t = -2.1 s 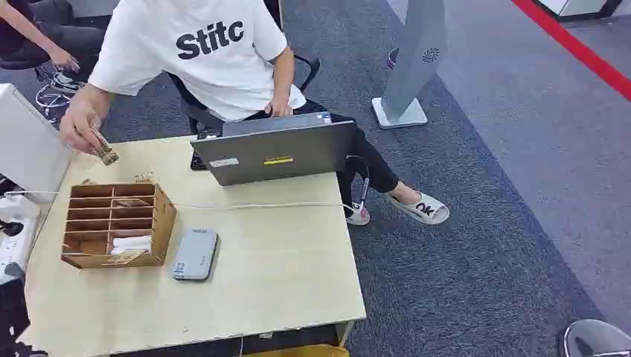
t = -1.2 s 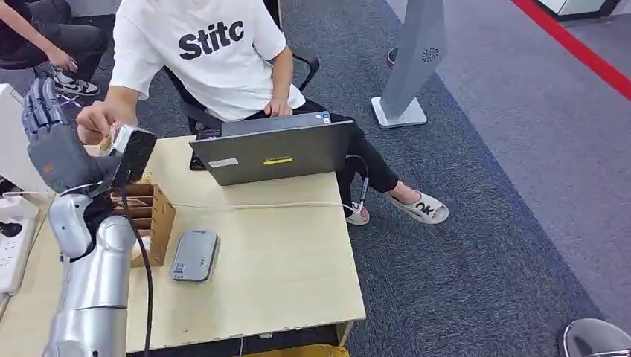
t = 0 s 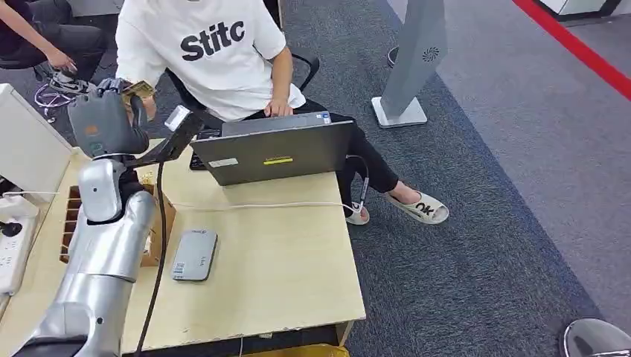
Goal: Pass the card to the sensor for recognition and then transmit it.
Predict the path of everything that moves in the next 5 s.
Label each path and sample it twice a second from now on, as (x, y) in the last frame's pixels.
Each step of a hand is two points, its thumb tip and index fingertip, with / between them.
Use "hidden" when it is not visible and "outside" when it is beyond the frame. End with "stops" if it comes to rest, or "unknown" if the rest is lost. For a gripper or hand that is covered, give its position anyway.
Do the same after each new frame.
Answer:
gold printed card: (137, 91) (208, 154) (212, 198) (206, 239) (196, 245) (192, 245) (151, 180) (124, 134) (123, 101) (149, 162) (160, 181)
robot hand: (135, 97)/(123, 83) (204, 159)/(195, 145) (209, 202)/(208, 190) (201, 243)/(202, 228) (193, 251)/(193, 236) (188, 250)/(188, 236) (146, 185)/(138, 170) (120, 140)/(106, 125) (123, 150)/(82, 97) (135, 185)/(90, 122) (137, 222)/(105, 159)
human hand on the left: (149, 101)/(140, 98) (119, 155)/(110, 159) (130, 161)/(122, 165) (132, 43)/(126, 36) (135, 5)/(126, 1) (132, 9)/(125, 2) (97, 109)/(74, 111) (108, 124)/(95, 133) (119, 112)/(109, 112) (154, 162)/(151, 170) (169, 177)/(168, 188)

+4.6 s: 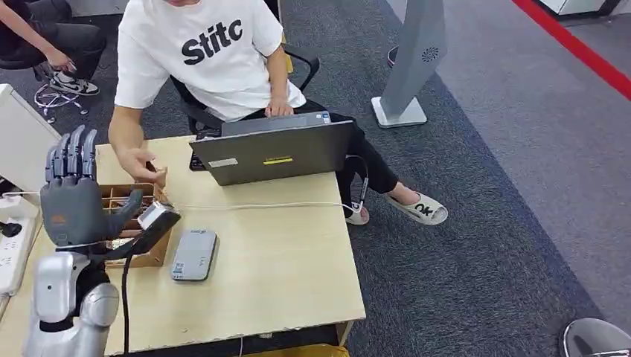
gold printed card: (156, 178) (161, 181) (166, 184) stops
robot hand: (138, 193)/(93, 130) (137, 230)/(108, 166) (136, 266)/(123, 203) (133, 298)/(134, 235) (123, 301)/(126, 239) (122, 286)/(120, 227) (123, 271)/(120, 219) (111, 244)/(107, 207) (99, 217)/(94, 195) (92, 200)/(87, 188) outside
human hand on the left: (163, 175)/(162, 185) (170, 177)/(170, 188) (178, 179)/(178, 191) (181, 178)/(181, 191) (150, 173)/(146, 185) (123, 179)/(112, 189) (126, 179)/(115, 187) (124, 179)/(115, 187) (122, 178)/(115, 187) (93, 161)/(82, 171) (24, 120)/(0, 133)

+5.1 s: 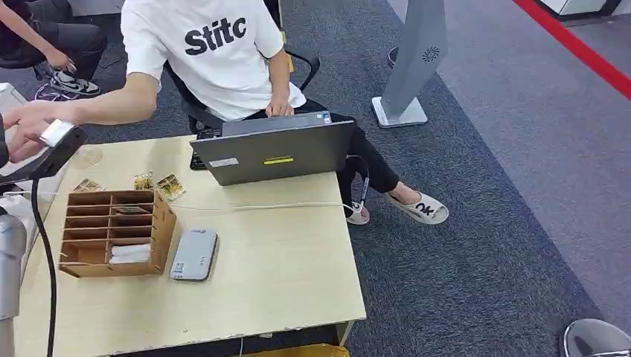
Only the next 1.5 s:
dark reddish card: hidden (14, 103) (36, 134) (132, 159)
robot hand: (0, 118)/(0, 106) (7, 110)/(1, 99) (38, 138)/(0, 110) (45, 142)/(1, 103)
human hand on the left: (8, 118)/(4, 137) (17, 106)/(17, 121) (36, 128)/(43, 137) (123, 153)/(141, 167)

